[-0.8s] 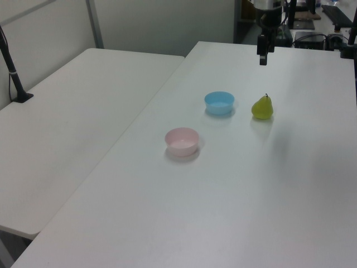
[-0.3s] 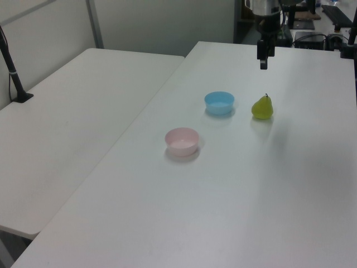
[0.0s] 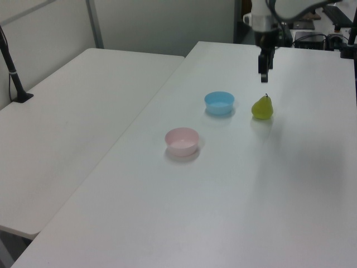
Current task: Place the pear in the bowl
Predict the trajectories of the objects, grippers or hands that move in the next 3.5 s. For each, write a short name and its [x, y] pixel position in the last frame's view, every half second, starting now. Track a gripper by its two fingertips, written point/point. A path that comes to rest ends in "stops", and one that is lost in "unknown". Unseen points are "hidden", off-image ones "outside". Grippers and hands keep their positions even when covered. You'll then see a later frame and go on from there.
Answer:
green pear: [262, 108] [262, 108] [257, 100] [235, 80] [200, 104] [186, 129] [183, 136] [183, 136]
gripper: [269, 70]/[265, 83] [266, 98]/[264, 113] [261, 101]/[260, 113] [239, 80]/[235, 88] [204, 101]/[197, 110] [191, 128]/[183, 138] [192, 118]/[181, 131] [251, 64]/[242, 75]

